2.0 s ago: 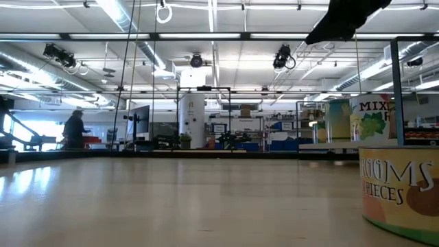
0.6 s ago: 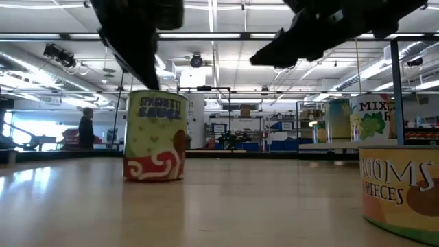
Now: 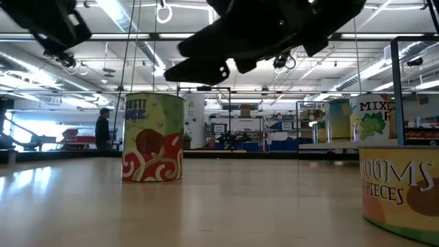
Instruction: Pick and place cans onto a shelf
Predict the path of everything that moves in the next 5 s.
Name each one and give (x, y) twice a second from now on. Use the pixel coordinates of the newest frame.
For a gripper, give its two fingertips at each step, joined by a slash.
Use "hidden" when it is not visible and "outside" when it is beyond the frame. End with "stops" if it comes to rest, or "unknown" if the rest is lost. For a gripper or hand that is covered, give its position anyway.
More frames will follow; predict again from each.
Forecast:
spaghetti sauce can: (153, 137) (153, 137) (154, 137) (151, 137) (149, 137) (205, 92) (336, 48) (401, 70) (419, 102) (418, 107) (416, 112)
robot's left gripper: (68, 38)/(68, 37) (52, 56)/(50, 53) (54, 49)/(51, 46) (56, 41)/(53, 38) (58, 36)/(54, 32) (58, 33)/(55, 29) stops
robot's right gripper: (183, 53)/(168, 77) (144, 85)/(141, 99) (155, 123)/(144, 129) (163, 141)/(147, 144) (146, 115)/(137, 122) (199, 76)/(184, 89) (341, 23)/(340, 32) (402, 71)/(407, 76) (400, 94)/(408, 95) (407, 96)/(411, 96) (404, 104)/(406, 101)

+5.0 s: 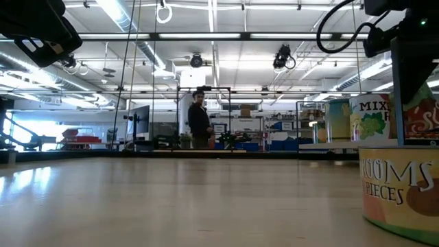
yellow mushroom can: (416, 195) (416, 195) (416, 195) (416, 195) (416, 195) (407, 173) (395, 164) (397, 198) (392, 198) (383, 197) (356, 153)
robot's left gripper: (59, 32)/(55, 27) (59, 32)/(55, 27) (59, 32)/(55, 27) (59, 32)/(55, 27) (59, 32)/(55, 27) (59, 32)/(55, 27) (59, 31)/(55, 27) (60, 28)/(56, 23) (66, 20)/(62, 14) stops
robot's right gripper: (404, 104)/(406, 101) (407, 104)/(408, 100) (426, 95)/(424, 94) (345, 33)/(340, 51) outside/(276, 2) outside/(345, 107) outside/(325, 158) outside/(304, 163) outside/(320, 178) outside/(295, 192) outside/(304, 170)

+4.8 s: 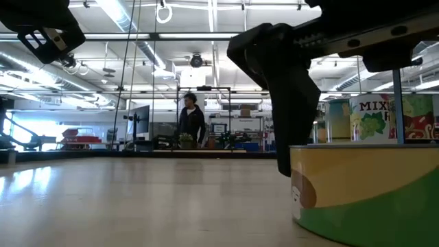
yellow mushroom can: (373, 196) (329, 88) (350, 83) (371, 78) (389, 79) (398, 104) (407, 125) (416, 124) (413, 128) stops
robot's right gripper: outside/(293, 172) (354, 89)/(303, 93) (338, 38)/(348, 43) (356, 62)/(381, 68) (371, 82)/(402, 81) (382, 117)/(418, 117) (379, 129)/(419, 129) (388, 126)/(429, 125) (386, 125)/(427, 125) (361, 83)/(397, 92) outside

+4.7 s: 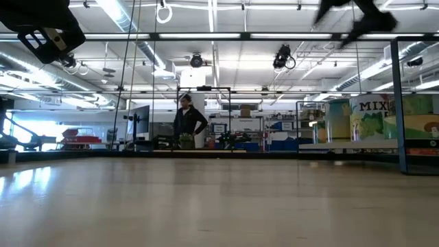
robot's right gripper: (318, 33)/(343, 54) outside outside outside outside outside outside outside outside outside/(369, 25) (413, 52)/(435, 60)

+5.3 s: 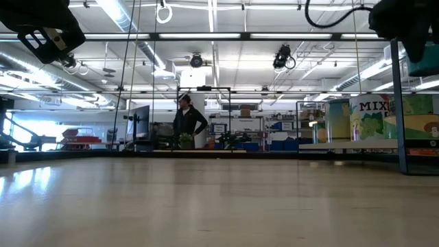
short teal can: (427, 60) (431, 85) hidden hidden hidden hidden hidden hidden hidden hidden hidden
robot's right gripper: (419, 61)/outside (420, 88)/outside outside (430, 112)/outside (433, 122)/outside (431, 122)/outside (431, 113)/outside (388, 56)/(389, 56) (407, 86)/(407, 85) (340, 30)/(340, 30) outside

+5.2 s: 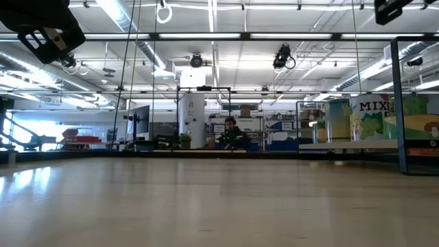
robot's left gripper: (66, 19)/(62, 13) outside outside (133, 50)/(132, 49) (120, 38)/(118, 36) (121, 36)/(119, 34) (122, 43)/(120, 42) (126, 62)/(125, 61) (114, 51)/(112, 49) stops
robot's right gripper: outside outside outside (350, 26)/(349, 28) (366, 7)/(366, 8) (341, 41)/(341, 41) (336, 61)/(336, 62) (333, 64)/(333, 65) stops

